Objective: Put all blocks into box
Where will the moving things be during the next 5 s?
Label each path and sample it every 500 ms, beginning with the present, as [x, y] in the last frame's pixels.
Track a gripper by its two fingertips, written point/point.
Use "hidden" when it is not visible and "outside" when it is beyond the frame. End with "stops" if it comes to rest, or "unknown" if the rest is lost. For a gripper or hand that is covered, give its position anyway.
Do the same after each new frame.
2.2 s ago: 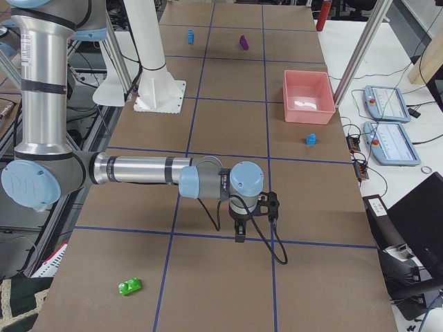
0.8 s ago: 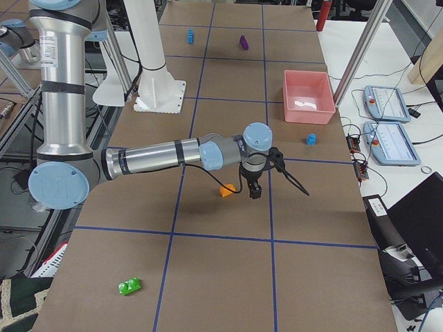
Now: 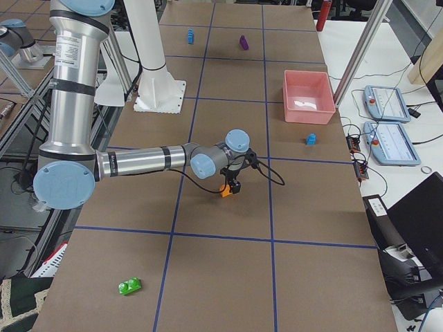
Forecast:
orange block: [227, 190] [227, 190] [227, 189] [240, 171] [252, 154] [265, 136] [281, 109] [294, 87] [298, 88] [302, 89] [305, 92]
robot's left gripper: outside/[255, 1] outside/[255, 1] outside/[255, 1] outside/[255, 1] [257, 7]/[252, 12] [254, 17]/[246, 21] [250, 26]/[241, 30] [248, 34]/[239, 38] [249, 38]/[240, 42] [247, 41]/[238, 44] [246, 42]/[238, 45]
robot's right gripper: [222, 175]/[231, 192] [219, 181]/[227, 198] [222, 185]/[226, 195] [229, 188]/[231, 194] [242, 166]/[244, 173] [260, 131]/[261, 138] [278, 96]/[277, 101] [290, 83]/[288, 89] [296, 88]/[294, 93] [299, 88]/[298, 93] [301, 86]/[301, 91]

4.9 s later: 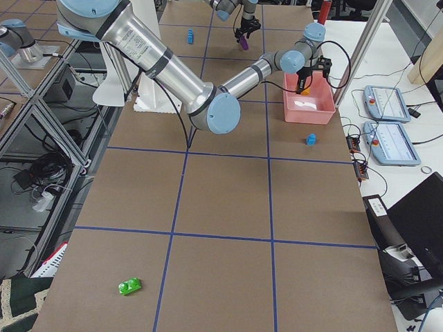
orange block: [305, 91] [305, 98] [306, 104] [311, 104] hidden hidden hidden hidden hidden hidden hidden
purple block: [244, 43] [244, 42] [245, 40] [250, 32] [267, 38] [285, 44] [302, 50] [304, 53] [306, 55] [308, 57] [309, 62]
robot's left gripper: [246, 42]/[238, 45] [244, 43]/[240, 45] [243, 41]/[240, 43] [249, 31]/[246, 33] [262, 29]/[262, 31] [282, 43]/[284, 45] [295, 53]/[298, 55] [301, 57]/[304, 60] [302, 58]/[304, 60] [302, 59]/[304, 61] [307, 63]/[310, 66]
robot's right gripper: [301, 86]/[301, 91] [304, 84]/[303, 89] [308, 75]/[307, 86] [311, 73]/[311, 86] [299, 101]/[306, 113] [303, 123]/[310, 135] [306, 129]/[311, 142] [304, 134]/[309, 145] [305, 136]/[309, 146] [307, 140]/[310, 146] [318, 135]/[320, 139]

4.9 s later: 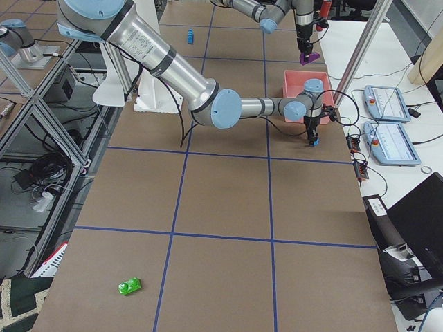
purple block: [309, 58] [310, 79] [310, 93] stops
small blue block: [314, 140] [324, 121] [327, 103] [318, 94] [310, 99] [303, 105] [298, 109] [298, 109] [298, 109] [298, 109] hidden
robot's left gripper: [306, 63]/[309, 65] [305, 67]/[309, 71] [296, 47]/[299, 55] [269, 23]/[266, 31] [247, 14]/[240, 21] [231, 11]/[221, 16] [220, 15]/[210, 19] [208, 22]/[198, 26] [200, 27]/[189, 32] [197, 28]/[186, 31] [194, 30]/[183, 34]
robot's right gripper: [316, 136]/[317, 141] [325, 120]/[327, 125] [322, 98]/[323, 103] [313, 90]/[314, 95] [309, 86]/[310, 92] [312, 76]/[312, 89] [317, 73]/[316, 86] [318, 76]/[318, 90] [305, 80]/[307, 92] [285, 99]/[289, 110] [269, 128]/[276, 141]

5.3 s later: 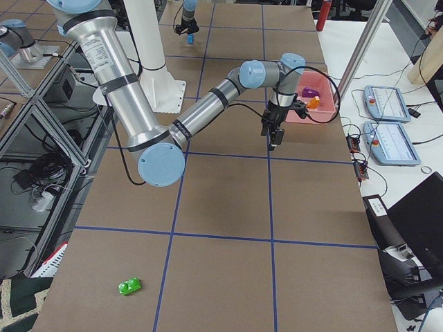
long blue block: [190, 37] [187, 37] [184, 37] [183, 35] [182, 33] [185, 31] [208, 32] [231, 33] [251, 35] [267, 41] [281, 50]
robot's left gripper: [191, 33]/[180, 37] [190, 36]/[180, 39] [189, 37]/[181, 40] [186, 39]/[182, 41] [184, 35]/[181, 37] [186, 33]/[183, 34] [201, 35]/[199, 36] [231, 33]/[230, 34] [258, 38]/[258, 39] [269, 42]/[269, 43] [288, 52]/[289, 52]
robot's right gripper: [264, 136]/[271, 150] [262, 140]/[270, 153] [262, 140]/[270, 154] [263, 141]/[270, 154] [261, 151]/[270, 166] [237, 183]/[246, 203] [197, 220]/[204, 242] [167, 252]/[172, 276] [153, 266]/[156, 291] [140, 264]/[143, 289] [135, 272]/[136, 290]

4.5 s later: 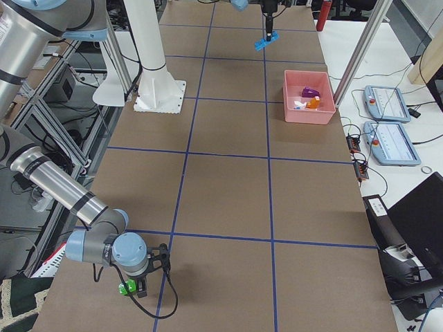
long blue block: [267, 41] [281, 50] [296, 60] [310, 69] [300, 99] hidden hidden hidden [298, 104] stops
green block: [129, 286] [134, 281] [139, 276] [144, 272] [194, 236] [236, 188] [278, 139] [289, 113] [298, 98] [301, 100] [303, 101]
robot's left gripper: [269, 42]/[269, 43] [288, 52]/[289, 52] [305, 59]/[307, 60] [310, 70]/[312, 71] [303, 74]/[307, 78] [299, 56]/[305, 61] [287, 33]/[290, 39] [274, 19]/[274, 26] [264, 13]/[261, 21] [260, 11]/[256, 20] [259, 10]/[254, 19]
robot's right gripper: [140, 264]/[143, 289] [135, 272]/[136, 290] [141, 276]/[142, 285] [155, 258]/[156, 267] [203, 227]/[204, 236] [255, 183]/[257, 191] [284, 135]/[285, 141] [297, 100]/[298, 105] [307, 89]/[307, 94] [311, 89]/[311, 94] [312, 80]/[313, 90]

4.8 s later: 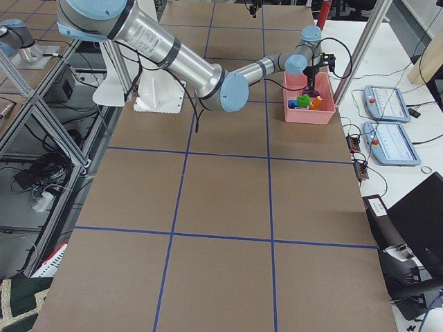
green block: [303, 101] hidden hidden hidden hidden [314, 108] stops
robot's left gripper: [260, 11]/[255, 20] [259, 7]/[254, 16] [258, 2]/[254, 11] outside/[251, 7] outside/[244, 5] outside/[238, 2] outside outside outside outside outside
robot's right gripper: [311, 88]/[311, 93] [316, 70]/[317, 84] [319, 71]/[323, 86] [305, 131]/[314, 150] [267, 198]/[275, 220] [235, 231]/[240, 255] [221, 216]/[223, 241] [226, 204]/[227, 229] [232, 196]/[232, 221] stops

